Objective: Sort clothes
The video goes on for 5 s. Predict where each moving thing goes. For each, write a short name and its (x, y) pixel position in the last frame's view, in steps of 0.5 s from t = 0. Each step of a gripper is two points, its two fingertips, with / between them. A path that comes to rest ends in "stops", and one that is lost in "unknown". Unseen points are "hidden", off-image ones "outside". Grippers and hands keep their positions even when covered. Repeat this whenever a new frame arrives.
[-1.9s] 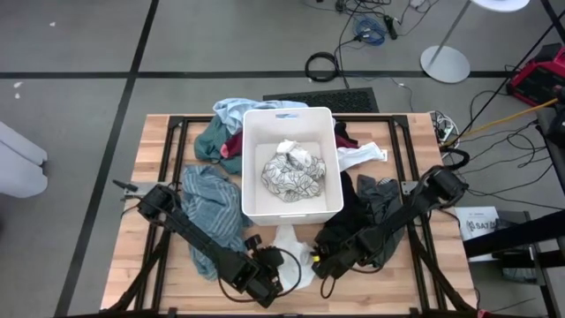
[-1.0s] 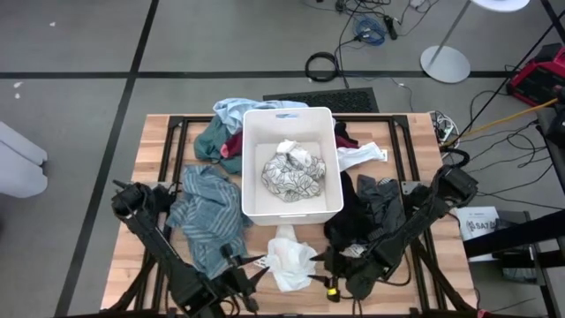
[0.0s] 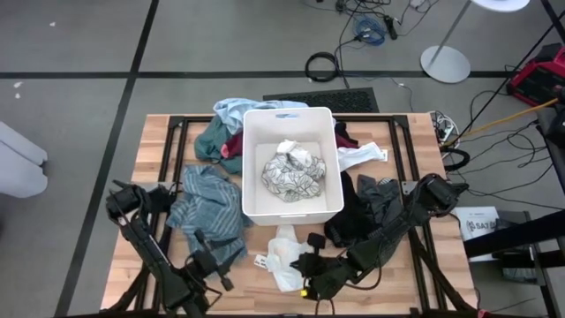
white garment with tag: (288, 261) (287, 261) (287, 261) (287, 261) (287, 261) (285, 259) (282, 253) (280, 253) (278, 253) (285, 254) (299, 225)
robot's left gripper: (238, 236)/(244, 245) (261, 257)/(264, 265) (272, 284)/(271, 294) (243, 277)/(237, 285) (244, 264)/(240, 273) (249, 252)/(246, 261) stops
robot's right gripper: (291, 266)/(291, 266) (288, 280)/(288, 270) (293, 276)/(294, 261) (293, 276)/(294, 261) (293, 274)/(294, 269) (292, 266)/(292, 266) (293, 242)/(293, 242) (290, 252)/(296, 237) (290, 256)/(295, 245) (291, 255)/(291, 255) (304, 217)/(304, 216)

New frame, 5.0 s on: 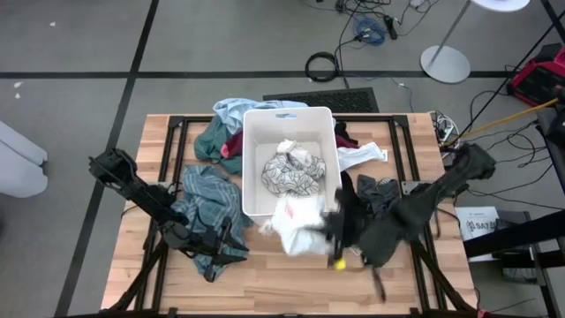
white garment with tag: (299, 225) (294, 194) (290, 163) (288, 164) (296, 170) stops
robot's right gripper: (304, 217)/(304, 216) (300, 136)/(300, 135) (288, 150)/(289, 149) (290, 167)/(292, 158) (304, 164)/(307, 152) (355, 120)/(367, 116) (359, 143)/(370, 142) (355, 152)/(365, 151) (359, 159)/(359, 159) (367, 157)/(367, 157) (364, 141)/(364, 141)

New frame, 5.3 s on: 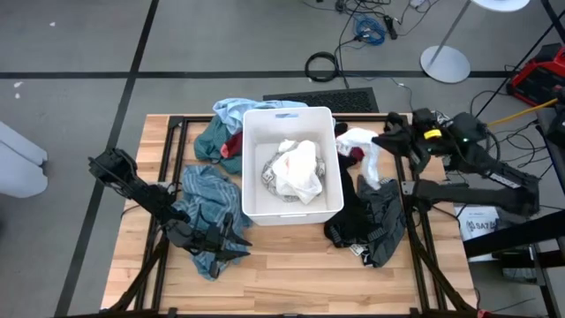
white sock: (362, 150) (322, 163) (282, 177) (284, 191) (287, 201) (287, 204) stops
robot's left gripper: (252, 247)/(250, 255) (255, 242)/(253, 250) (255, 242)/(253, 251) (255, 241)/(254, 249) (258, 238)/(256, 247) (258, 239)/(256, 247) (258, 239)/(256, 247) (260, 233)/(259, 242) (259, 222)/(260, 229) (258, 222)/(258, 229) (242, 233)/(238, 242)
robot's right gripper: (368, 139)/(368, 139) (333, 141)/(333, 141) (278, 165)/(278, 165) (290, 186)/(290, 186) (286, 193)/(286, 190) (287, 192)/(288, 180) (307, 168)/(310, 156) (332, 158)/(339, 147) (360, 141)/(369, 135) (356, 159)/(363, 152) (353, 159)/(360, 153)

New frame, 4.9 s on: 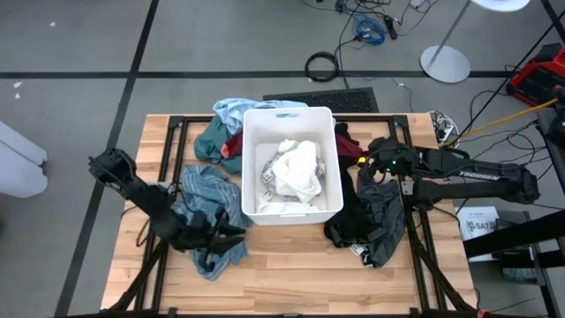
maroon garment: (233, 146) (233, 146) (233, 146) (233, 146) (233, 146) (233, 146) (233, 146) (234, 145) (233, 143) (226, 135) (222, 132)
robot's left gripper: (245, 233)/(243, 241) (235, 178)/(237, 186) (202, 115)/(207, 120) (215, 101)/(221, 104) (225, 109)/(230, 111) (226, 139)/(230, 142) (224, 138)/(229, 142) (226, 144)/(231, 147) (233, 150)/(233, 150) (219, 131)/(219, 132) (215, 132)/(216, 133)
robot's right gripper: (354, 160)/(361, 153) (348, 161)/(354, 155) (342, 161)/(349, 155) (341, 152)/(349, 147) (348, 143)/(357, 140) (358, 147)/(367, 144) (356, 149)/(365, 145) (355, 148)/(365, 145) (356, 149)/(366, 146) (355, 145)/(364, 141) (353, 146)/(362, 143)

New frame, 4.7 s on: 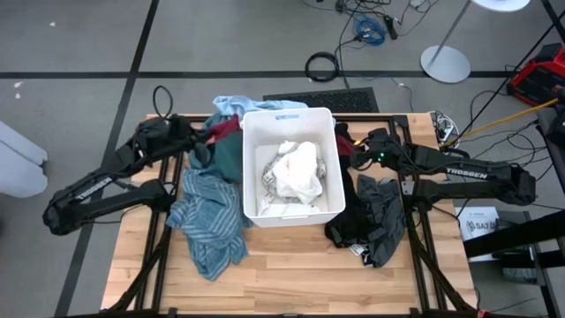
maroon garment: (222, 130) (222, 134) (229, 157) stops
light blue shirt: (252, 110) (252, 110) (252, 110) (252, 110) (252, 110) (252, 110) (252, 108) (249, 100) (229, 98) (176, 120) (179, 128)
robot's left gripper: (216, 131)/(216, 132) (214, 138)/(214, 139) (216, 145)/(218, 147) (223, 115)/(226, 116) (229, 104)/(232, 104) (219, 101)/(228, 101) (229, 111)/(239, 112) (230, 93)/(231, 93) (191, 71)/(191, 72) (104, 100)/(103, 100) (139, 85)/(139, 85)
robot's right gripper: (354, 145)/(364, 141) (353, 147)/(362, 144) (353, 147)/(362, 144) (352, 146)/(360, 143) (350, 148)/(359, 144) (350, 149)/(359, 145) (350, 149)/(359, 145) (350, 149)/(359, 145) (350, 149)/(359, 144) (350, 149)/(359, 144) (337, 132)/(344, 124)

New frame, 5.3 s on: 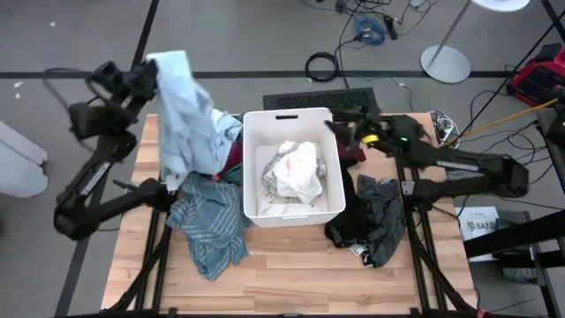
maroon garment: (230, 158) (230, 158) (230, 158) (230, 158) (230, 158) hidden hidden (232, 176) stops
light blue shirt: (192, 128) (199, 121) (203, 118) (200, 124) (193, 142) (191, 180) (182, 211) (197, 218) (210, 223) stops
robot's left gripper: (162, 61)/(162, 61) (184, 57)/(183, 57) (182, 61)/(182, 61) (179, 71)/(178, 71) (155, 94)/(154, 95) (114, 121)/(114, 121) (102, 146)/(102, 147) (156, 158)/(156, 158) (176, 167)/(176, 167) (186, 165)/(186, 165) (201, 167)/(201, 167)
robot's right gripper: (322, 120)/(326, 110) (251, 121)/(253, 111) (219, 130)/(221, 119) (207, 130)/(208, 129) (212, 138)/(212, 138) (233, 177)/(233, 177) (241, 236)/(241, 236) (207, 226)/(207, 226) (212, 255)/(212, 255) (221, 238)/(220, 234) (236, 227)/(229, 207)

